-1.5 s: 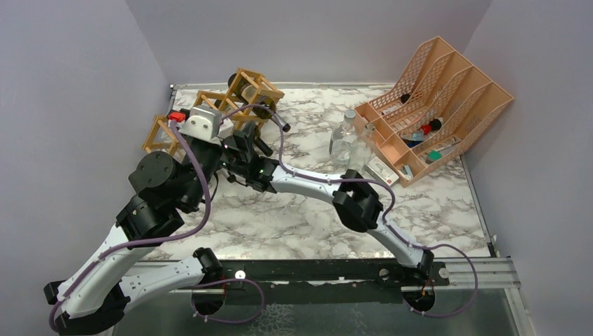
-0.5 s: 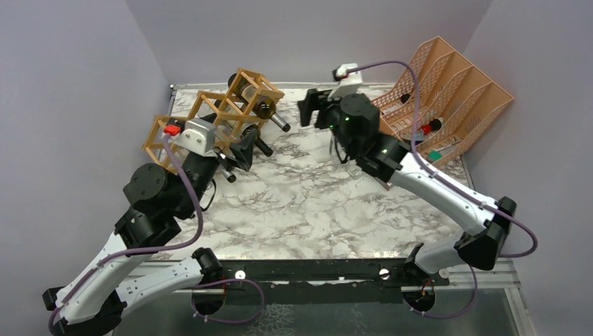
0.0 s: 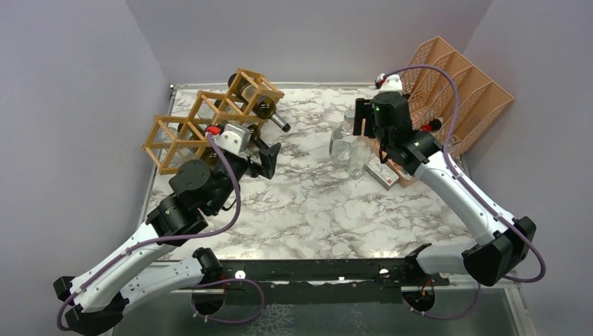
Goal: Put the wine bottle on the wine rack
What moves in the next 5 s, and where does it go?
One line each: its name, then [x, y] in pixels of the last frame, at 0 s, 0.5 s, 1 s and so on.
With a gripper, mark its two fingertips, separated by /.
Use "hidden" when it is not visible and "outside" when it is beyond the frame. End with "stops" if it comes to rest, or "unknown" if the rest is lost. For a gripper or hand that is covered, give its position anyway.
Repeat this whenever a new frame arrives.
clear square glass bottle: [360, 153] [360, 153] [360, 153] [353, 161] [339, 171] [332, 173] [330, 174] [332, 163] [334, 140] [332, 137] [328, 137]
robot's left gripper: [248, 127]/[280, 143] [266, 133]/[296, 149] [275, 139]/[304, 154] [299, 155]/[322, 174] [316, 168]/[332, 192] [321, 174]/[332, 194] [327, 177]/[334, 195] [332, 159]/[338, 178] [333, 121]/[334, 137] [332, 126]/[328, 139] [331, 125]/[326, 139]
robot's right gripper: [358, 119]/[382, 118] [360, 133]/[373, 132] [362, 131]/[371, 129] [355, 138]/[363, 135] [338, 150]/[343, 144] [335, 163]/[337, 154] [335, 164]/[337, 155] [346, 160]/[356, 142] [356, 150]/[372, 135] [345, 157]/[359, 144] [338, 163]/[352, 151]

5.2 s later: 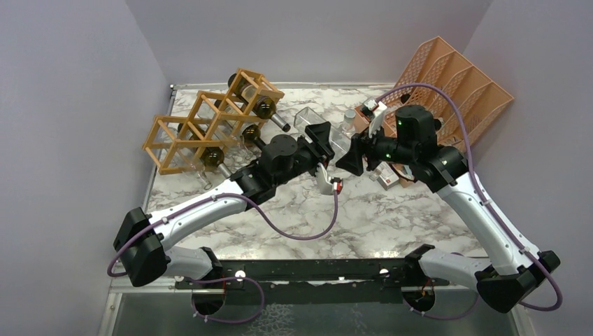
clear square glass bottle: [327, 136] [324, 121] [302, 106] [266, 91] [245, 87] [239, 93] [237, 100] stops
robot's left gripper: [330, 124]/[325, 138] [325, 114]/[321, 137] [295, 96]/[315, 127] [238, 93]/[276, 108] [220, 98]/[259, 109] [221, 101]/[259, 111] [222, 102]/[260, 113] [221, 104]/[260, 115] [221, 112]/[258, 123] [245, 127]/[279, 140] [249, 131]/[281, 143]
robot's right gripper: [338, 162]/[349, 152] [336, 154]/[348, 146] [320, 131]/[332, 125] [274, 119]/[286, 112] [246, 104]/[259, 99] [242, 115]/[254, 110] [238, 116]/[255, 109] [241, 106]/[259, 97] [296, 98]/[321, 90] [331, 115]/[356, 110] [336, 120]/[350, 117]

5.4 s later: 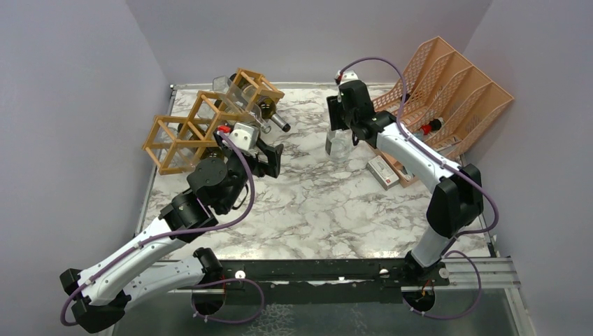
clear round bottle with dark label: [340, 138] [339, 142] [339, 151] [330, 159] [323, 161] [319, 160] [315, 160] [314, 160] [321, 158] [316, 146] [272, 122]
robot's left gripper: [250, 132]/[282, 144] [255, 135]/[286, 147] [273, 142]/[302, 155] [279, 142]/[307, 155] [278, 142]/[307, 155] [277, 141]/[305, 155] [274, 140]/[303, 154] [271, 140]/[300, 153] [254, 130]/[287, 143] [235, 117]/[271, 128] [197, 93]/[239, 101]
robot's right gripper: [333, 119]/[348, 116] [333, 119]/[342, 117] [345, 145]/[354, 143] [344, 182]/[351, 180] [334, 198]/[341, 196] [328, 193]/[337, 190] [324, 191]/[333, 188] [323, 189]/[330, 187] [330, 188]/[337, 186] [328, 178]/[336, 175] [288, 155]/[294, 151]

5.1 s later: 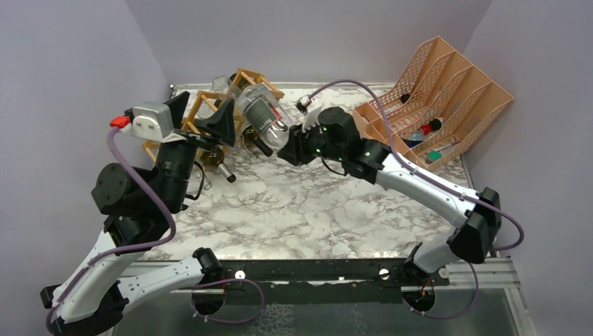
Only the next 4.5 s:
clear round bottle with dark label: [266, 118] [224, 113] [194, 112] [189, 115] stops
robot's left gripper: [191, 90]/[233, 97] [161, 90]/[206, 95] [171, 96]/[215, 101] [174, 97]/[217, 102] [173, 98]/[216, 103] [173, 98]/[216, 103] [173, 101]/[216, 105] [175, 121]/[215, 126] [196, 146]/[231, 156] [161, 147]/[197, 156]
robot's right gripper: [280, 152]/[286, 148] [220, 141]/[227, 137] [203, 152]/[210, 149] [196, 145]/[206, 139] [201, 142]/[209, 137] [202, 143]/[214, 139] [201, 141]/[224, 135] [251, 141]/[277, 135] [345, 152]/[376, 152] [385, 146]/[418, 148]

